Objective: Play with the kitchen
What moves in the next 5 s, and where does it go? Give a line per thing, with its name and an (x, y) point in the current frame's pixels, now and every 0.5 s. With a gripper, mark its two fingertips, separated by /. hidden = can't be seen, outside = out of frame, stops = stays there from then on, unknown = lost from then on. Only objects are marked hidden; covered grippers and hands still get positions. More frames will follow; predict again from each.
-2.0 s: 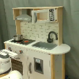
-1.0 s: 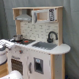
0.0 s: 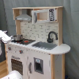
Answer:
gripper: (8, 32)/(13, 36) (8, 30)/(13, 34) (9, 27)/(13, 32) (9, 23)/(13, 29) (9, 21)/(13, 28) (9, 20)/(13, 27) (10, 19)/(13, 27) (10, 19)/(14, 28) (12, 19)/(15, 28) (15, 18)/(18, 28) (19, 17)/(22, 26)

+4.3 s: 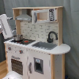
gripper: (13, 19)/(16, 28) (17, 17)/(20, 27) (21, 22)/(21, 22) (24, 21)/(24, 21) (28, 20)/(28, 20) (31, 18)/(31, 18) (36, 20)/(36, 20) (39, 21)/(39, 21) (40, 22)/(40, 22) (38, 21)/(38, 21) (36, 20)/(36, 20)

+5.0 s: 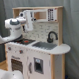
white toy microwave door: (43, 15) (43, 15) (43, 15) (44, 15) (45, 14) stops
gripper: (36, 20)/(36, 20) (35, 19)/(35, 19) (34, 18)/(34, 18) (34, 17)/(34, 17) (35, 17)/(35, 17) (32, 15)/(32, 15) (27, 16)/(27, 16) (24, 17)/(25, 20) (23, 16)/(25, 23) (20, 20)/(22, 27) (19, 21)/(21, 28)

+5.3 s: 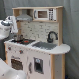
gripper: (19, 21)/(21, 28) (18, 22)/(19, 29) (17, 24)/(18, 31) (18, 26)/(18, 32) (18, 28)/(18, 33) (19, 30)/(19, 35) (19, 33)/(19, 37) (18, 35)/(18, 39) (18, 36)/(18, 39) (18, 36)/(18, 39) (18, 37)/(18, 40)

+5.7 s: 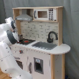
small steel pot: (18, 38) (18, 38) (18, 38) (20, 38) (23, 37) (26, 37) (30, 38) (31, 40) (32, 41) (34, 41) (35, 42)
gripper: (19, 39)/(19, 41) (19, 39)/(19, 42) (19, 41)/(19, 41) (20, 40)/(20, 40) (22, 39)/(22, 39) (25, 38)/(25, 38) (28, 39)/(28, 39) (29, 41)/(29, 41) (30, 42)/(30, 42) (31, 43)/(31, 43) (32, 43)/(32, 43)

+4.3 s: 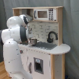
small steel pot: (33, 41) (34, 42) (36, 41) (39, 41) (42, 42) (45, 44) (45, 44) (43, 44) (43, 44) (43, 45) (43, 45)
gripper: (31, 42)/(31, 42) (31, 43)/(31, 43) (33, 43)/(33, 43) (35, 43)/(35, 43) (38, 44)/(38, 44) (42, 46)/(42, 46) (42, 47)/(42, 47) (40, 47)/(40, 47) (40, 47)/(40, 47) (41, 46)/(38, 49) (40, 47)/(40, 47)

